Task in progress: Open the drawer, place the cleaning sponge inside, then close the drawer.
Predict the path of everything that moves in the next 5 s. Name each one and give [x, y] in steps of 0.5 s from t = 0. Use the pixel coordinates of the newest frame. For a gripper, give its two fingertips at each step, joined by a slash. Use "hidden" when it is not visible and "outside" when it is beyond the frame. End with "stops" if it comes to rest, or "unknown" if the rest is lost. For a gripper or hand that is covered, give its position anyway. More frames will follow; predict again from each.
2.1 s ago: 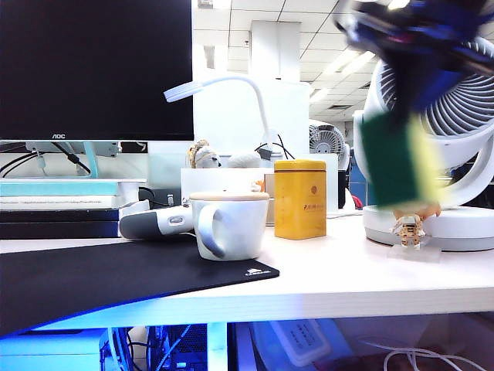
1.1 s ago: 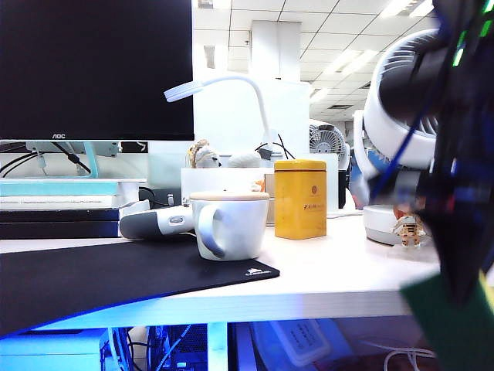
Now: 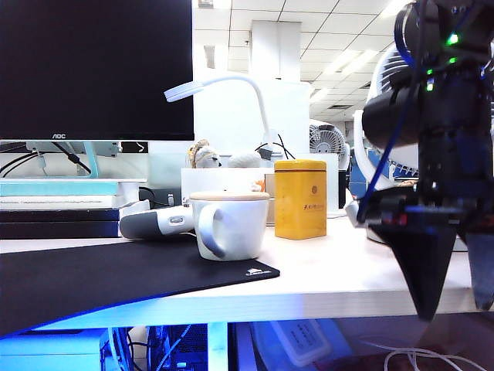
robot's right gripper: [426, 323]/[482, 312] [449, 260]/[450, 260] [485, 231]/[486, 231] [490, 290]/[492, 290] [454, 344]/outside outside outside outside outside outside outside

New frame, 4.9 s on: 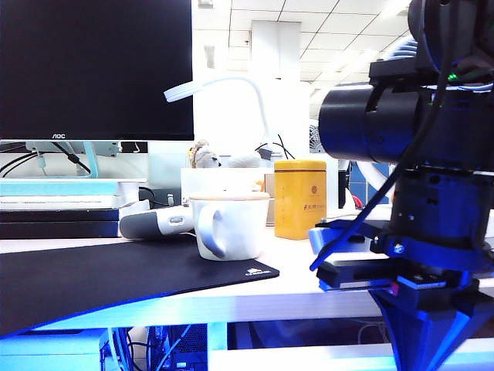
robot's right gripper: outside [400, 365]/[401, 365] [391, 368]/[392, 367] [369, 350]/[370, 349] [372, 345]/[373, 345] [371, 312]/[372, 312] [343, 154]/[344, 154] outside [492, 52]/[492, 53] outside outside

